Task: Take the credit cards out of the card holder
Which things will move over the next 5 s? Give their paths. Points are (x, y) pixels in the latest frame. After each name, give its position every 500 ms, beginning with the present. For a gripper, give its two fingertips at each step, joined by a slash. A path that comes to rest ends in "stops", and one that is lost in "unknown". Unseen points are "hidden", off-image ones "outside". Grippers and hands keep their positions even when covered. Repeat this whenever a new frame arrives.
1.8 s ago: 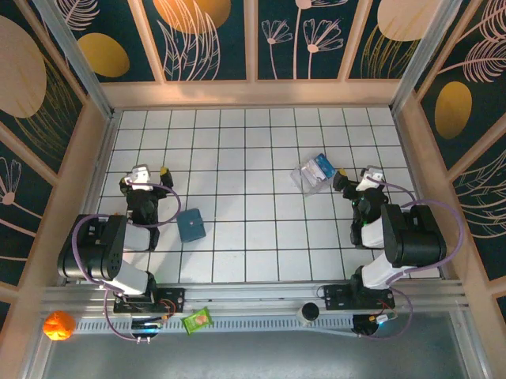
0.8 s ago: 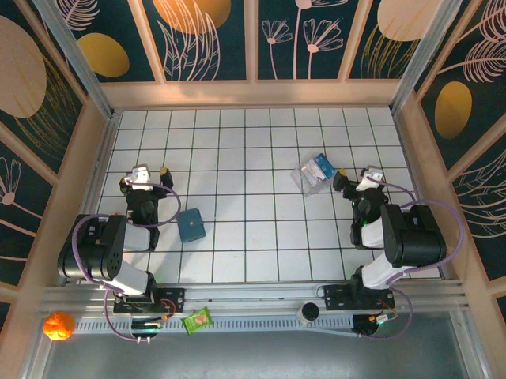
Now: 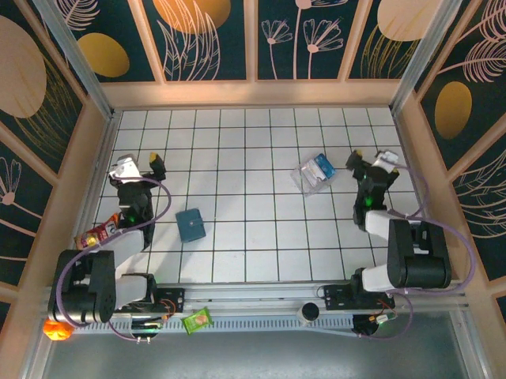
clear plastic card stand: (313, 174) (313, 174) (313, 174) (313, 174) (302, 175) (284, 176) (262, 176) (258, 175) (255, 175) stops
robot's left gripper: (122, 164)/(150, 154) (124, 183)/(136, 162) (149, 185)/(161, 168) (159, 185)/(169, 173) (161, 185)/(171, 174) (164, 187)/(173, 175) (165, 188)/(175, 176) (165, 189)/(176, 178) (165, 191)/(176, 179) (165, 193)/(175, 182) (163, 199)/(175, 185)
robot's right gripper: (361, 153)/(386, 166) (355, 157)/(369, 175) (323, 175)/(331, 184) (313, 182)/(321, 190) (313, 185)/(318, 190) (304, 184)/(307, 185) (277, 182)/(280, 183) (267, 181)/(272, 181) (264, 180)/(275, 181) (263, 182)/(274, 184) (256, 184)/(271, 185)

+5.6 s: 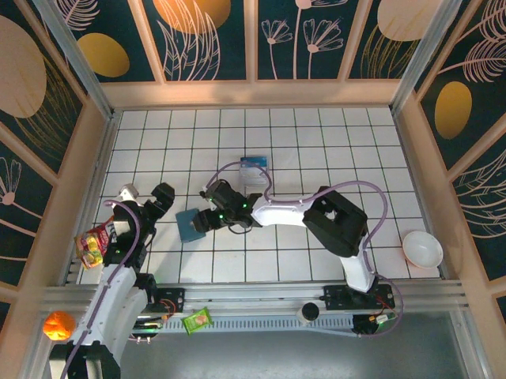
teal card holder: (191, 225) (191, 225) (186, 226) (203, 224) (233, 215) (244, 196) (246, 188) (242, 189) (234, 186) stops
robot's left gripper: (153, 202)/(167, 186) (153, 203)/(167, 186) (153, 203)/(167, 186) (161, 202)/(172, 187) (190, 203)/(200, 194) (214, 197)/(221, 195) (234, 199)/(235, 198) (235, 198)/(236, 198) (233, 195)/(233, 195) (234, 191)/(234, 191) (237, 195)/(237, 195)
robot's right gripper: (198, 224)/(211, 218) (190, 228)/(203, 222) (195, 229)/(199, 227) (216, 224)/(216, 224) (243, 220)/(243, 220) (258, 198)/(258, 198) (256, 193)/(256, 193) (252, 194)/(252, 194) (249, 191)/(250, 191) (253, 187)/(266, 187) (241, 188)/(255, 188)

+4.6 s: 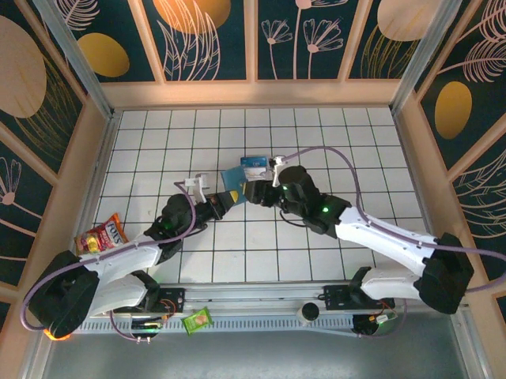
teal card holder: (236, 186) (237, 187) (238, 189) (242, 195) (246, 217) (253, 227) (246, 225) (247, 225) (251, 227) stops
robot's left gripper: (235, 193)/(235, 193) (237, 196)/(237, 196) (237, 197)/(237, 197) (237, 198)/(237, 198) (242, 225)/(243, 225) (235, 238)/(244, 233) (218, 224)/(233, 219) (215, 226)/(231, 222) (224, 226)/(233, 224) (228, 227)/(233, 226) (229, 227)/(234, 226)
robot's right gripper: (247, 186)/(260, 185) (241, 190)/(255, 189) (243, 189)/(250, 188) (259, 188)/(260, 188) (271, 218)/(271, 218) (271, 224)/(271, 224) (252, 215)/(252, 214) (281, 223)/(281, 223) (286, 227)/(286, 227) (286, 219)/(300, 221) (272, 212)/(281, 212)

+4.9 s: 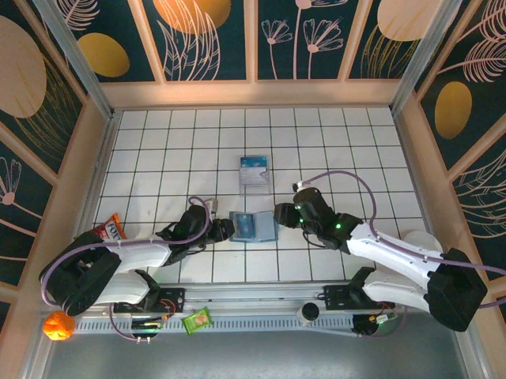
blue credit card: (245, 226) (245, 226) (245, 226) (247, 226) (247, 226) (244, 227) (244, 227) (244, 227) (244, 227) (247, 227) (259, 226)
robot's right gripper: (277, 210)/(289, 210) (266, 228)/(269, 228) (266, 231)/(268, 231) (258, 223)/(264, 222) (251, 222)/(257, 222) (251, 222)/(257, 223) (251, 224)/(256, 225) (250, 227)/(255, 227) (251, 227)/(252, 228) (256, 227)/(257, 227) (266, 227)/(267, 227)

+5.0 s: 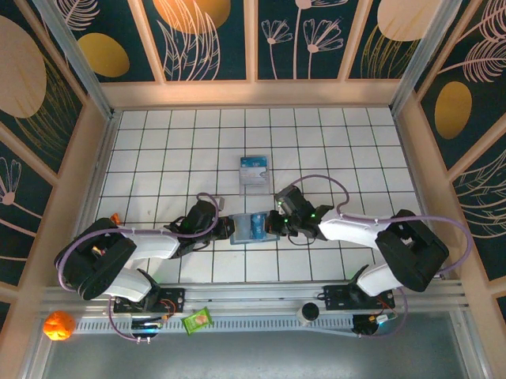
blue credit card: (259, 226) (263, 226) (261, 227) (262, 226) (265, 209) (259, 175) (253, 153) (253, 151) (254, 155) (253, 160) (254, 161)
robot's left gripper: (234, 225)/(234, 225) (235, 224)/(235, 224) (236, 224)/(236, 224) (237, 225)/(237, 225) (238, 224)/(238, 224) (234, 212)/(248, 213) (224, 216)/(243, 217) (212, 215)/(234, 214) (210, 217)/(231, 215) stops
robot's right gripper: (266, 227)/(267, 227) (269, 225)/(270, 225) (267, 228)/(268, 228) (262, 226)/(264, 226) (270, 216)/(270, 216) (262, 174)/(262, 174) (257, 153)/(257, 153) (256, 154)/(256, 154) (255, 153)/(256, 153) (253, 159)/(253, 159) (255, 166)/(256, 165)

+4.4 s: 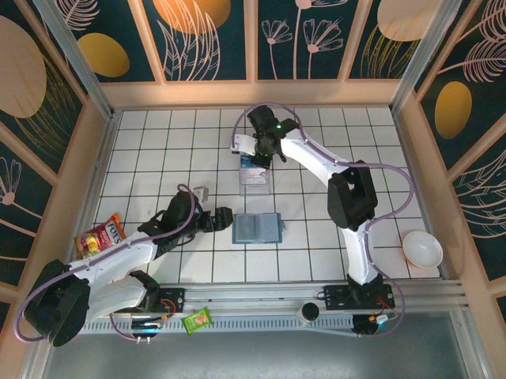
robot's left gripper: (209, 217)/(230, 214) (208, 219)/(230, 216) (209, 221)/(231, 217) (206, 218)/(227, 214) (200, 222)/(219, 216) (199, 225)/(218, 219) (198, 225)/(217, 219) (208, 229)/(219, 226) (234, 227)/(234, 227) (236, 232)/(236, 232) (234, 233)/(234, 233)
robot's right gripper: (253, 159)/(253, 159) (255, 165)/(255, 164) (252, 160)/(254, 153) (245, 128)/(253, 122) (253, 197)/(262, 195) (239, 238)/(247, 232) (239, 238)/(246, 232) (241, 234)/(242, 234) stops

